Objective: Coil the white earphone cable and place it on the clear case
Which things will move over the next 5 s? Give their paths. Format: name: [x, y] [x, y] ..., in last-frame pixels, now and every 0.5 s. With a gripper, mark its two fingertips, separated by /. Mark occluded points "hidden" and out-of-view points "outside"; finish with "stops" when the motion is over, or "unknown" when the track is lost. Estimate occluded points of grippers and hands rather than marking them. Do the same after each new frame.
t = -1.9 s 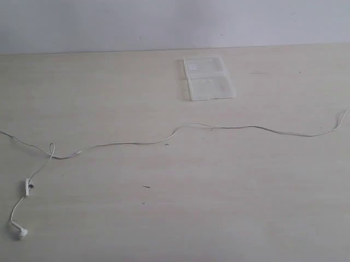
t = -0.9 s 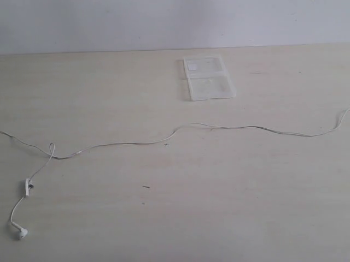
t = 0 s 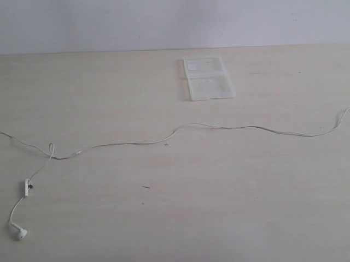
white earphone cable: [149, 144] [149, 144] [149, 144] [149, 144] [149, 144] [149, 144] [149, 144] [149, 144] [149, 144] [149, 136] [150, 118]
left gripper: outside outside outside [177, 85]/[165, 77] [184, 113]/[175, 103] [189, 136]/[182, 123] [187, 137]/[181, 124] [186, 138]/[180, 125] [184, 135]/[180, 130] [188, 104]/[185, 101] [183, 49]/[179, 47]

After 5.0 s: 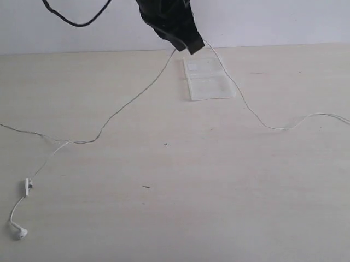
white earphone cable: [150, 118] [142, 109] [126, 117] [188, 123] [180, 114] [180, 102] [218, 96] [173, 90] [180, 98] [186, 99] [167, 92]
right gripper: outside outside outside outside outside outside [240, 60]/[259, 39] [216, 62]/[237, 32] [186, 57]/[207, 24] [172, 54]/[193, 23] [170, 57]/[192, 27]

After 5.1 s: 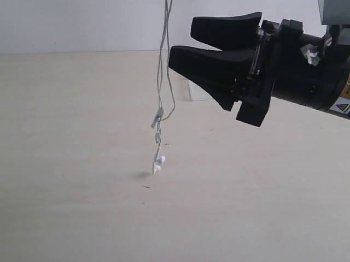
white earphone cable: [163, 91] [195, 104] [182, 93] [189, 99] [195, 99] [174, 96] [174, 97] [190, 90] [232, 63] [243, 34] [244, 44]
left gripper: outside outside outside outside outside outside outside outside outside [139, 8]/[136, 5] [164, 62]/[163, 56]
right gripper: [170, 57]/[192, 27] [171, 51]/[194, 21] [178, 38]/[191, 25] [170, 54]/[189, 33] [152, 39]/[172, 20] [165, 35]/[168, 32] [166, 35]/[168, 32] [189, 11]/[191, 7] outside outside outside

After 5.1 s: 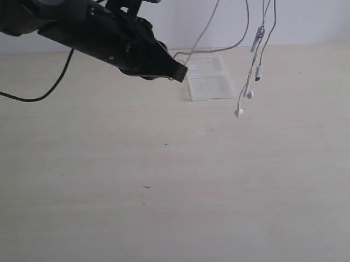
white earphone cable: [244, 46] [250, 52] [249, 44] [247, 49] [232, 55] [234, 55] [232, 57] [228, 60] stops
left gripper: [170, 73]/[168, 67] [190, 123]/[191, 93] [177, 55]/[178, 29] [174, 15]/[162, 5] [195, 10]/[176, 0] [221, 51]/[206, 26] [228, 51]/[212, 27] [242, 39]/[218, 19] [256, 44]/[227, 25] [254, 60]/[227, 41] [254, 62]/[227, 42]

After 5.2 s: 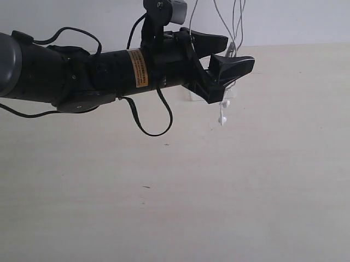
white earphone cable: [226, 59] [224, 59] [223, 57] [228, 58] [225, 60] [223, 68] [239, 59] [241, 56] [229, 62] [227, 63] [227, 52]
left gripper: [254, 63]/[227, 42] [250, 60]/[231, 45] [249, 59]/[226, 41] [260, 57]/[235, 40] [247, 52]/[241, 49] [244, 64]/[240, 61] [255, 59]/[232, 44] [258, 59]/[231, 41] [251, 63]/[240, 54] [245, 65]/[240, 61] [238, 55]/[234, 51]

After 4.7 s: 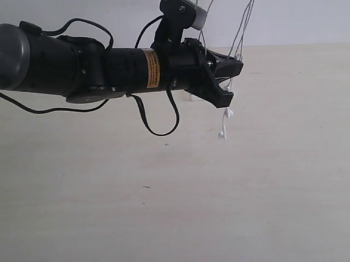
white earphone cable: [225, 62] [229, 46] [217, 44] [207, 47] [203, 48] [205, 39] [222, 36] [249, 34] [239, 34] [229, 34] [224, 36]
left gripper: [242, 66]/[238, 62] [235, 47]/[231, 43] [231, 27]/[227, 23] [215, 23]/[211, 19] [208, 21]/[204, 17] [213, 14]/[209, 10] [230, 12]/[226, 8] [256, 10]/[252, 6] [248, 9]/[243, 6] [239, 9]/[235, 5] [229, 11]/[225, 8]
right gripper: outside [301, 7]/[304, 4] [267, 53]/[270, 44] [258, 64]/[264, 36] [269, 53]/[272, 18] [288, 71]/[295, 37] [303, 86]/[320, 79] [306, 108]/[323, 101] [307, 120]/[323, 114] [308, 133]/[324, 127] [309, 140]/[324, 135]

